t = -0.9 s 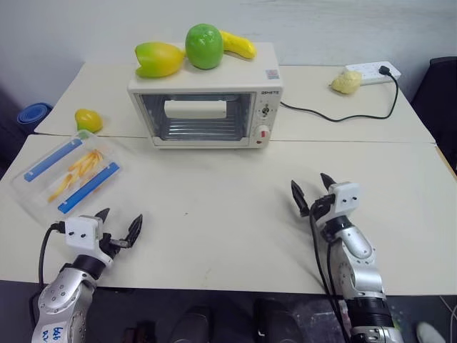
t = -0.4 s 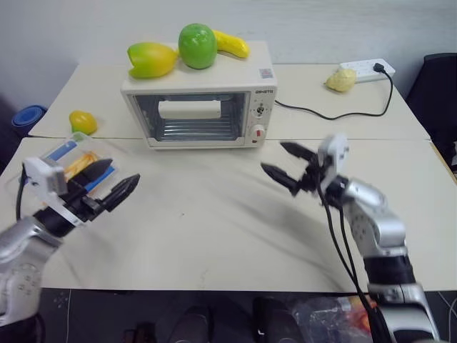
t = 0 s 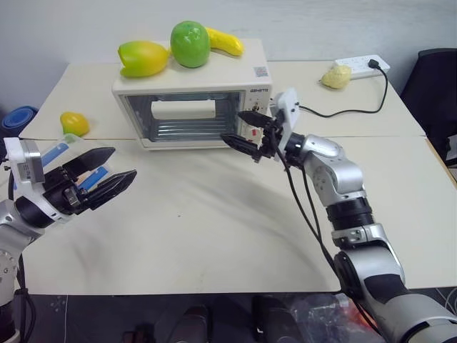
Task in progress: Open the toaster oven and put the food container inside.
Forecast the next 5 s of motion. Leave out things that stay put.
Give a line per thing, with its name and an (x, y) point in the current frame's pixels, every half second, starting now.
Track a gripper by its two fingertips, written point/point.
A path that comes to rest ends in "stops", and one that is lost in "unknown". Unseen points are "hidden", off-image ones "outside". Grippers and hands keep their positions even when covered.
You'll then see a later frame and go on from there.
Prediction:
toaster oven glass door: (184, 119) (181, 123) (182, 148) (183, 159) (189, 173) (191, 174) (194, 173) (185, 175) stops
clear food container with blue clips: (56, 181) (53, 182) (52, 183) (51, 184) (54, 184) (56, 183) (61, 181) (47, 186) (61, 169) (121, 159) (175, 155)
large yellow-green mango: (144, 59) (141, 58) (138, 58) (136, 60) (138, 62) (141, 63) (153, 65) (136, 65) stops
left gripper: (115, 149)/(136, 171) (97, 150)/(124, 165) (99, 132)/(106, 136) (145, 142)/(147, 145) (138, 186)/(145, 186) (16, 241)/(51, 232) outside (34, 202)/(36, 206) (35, 196)/(38, 198) (87, 169)/(89, 172) (140, 161)/(142, 164)
right gripper: (220, 135)/(238, 114) (185, 140)/(198, 114) (194, 185)/(200, 155) (214, 200)/(226, 169) (255, 213)/(270, 182) (236, 205)/(248, 163) (235, 211)/(246, 169) (240, 207)/(251, 168) (244, 211)/(255, 173) (249, 214)/(261, 177) (247, 209)/(260, 176)

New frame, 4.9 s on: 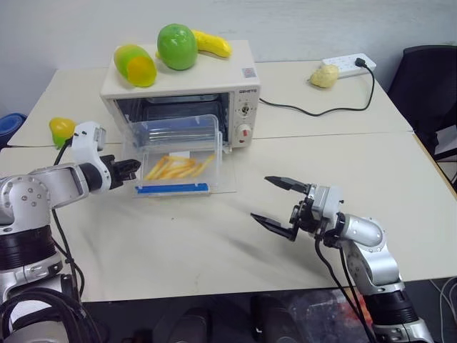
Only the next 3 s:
toaster oven glass door: (183, 176) (183, 176) (183, 176) (183, 176) (176, 177) (171, 175) (170, 156)
clear food container with blue clips: (175, 156) (175, 147) (175, 137) (177, 124) (169, 122) stops
large yellow-green mango: (135, 65) (134, 65) (133, 64) (133, 64) (121, 65) stops
left gripper: (139, 161)/(141, 164) (145, 158)/(147, 161) (151, 155)/(153, 158) (157, 146)/(159, 149) (135, 163)/(143, 175) (113, 181)/(126, 200) (90, 191)/(109, 212)
right gripper: (251, 213)/(264, 178) (234, 193)/(243, 169) (217, 172)/(222, 160) (208, 148)/(210, 145) (232, 166)/(233, 163) (232, 176)/(234, 173) (214, 157)/(216, 154)

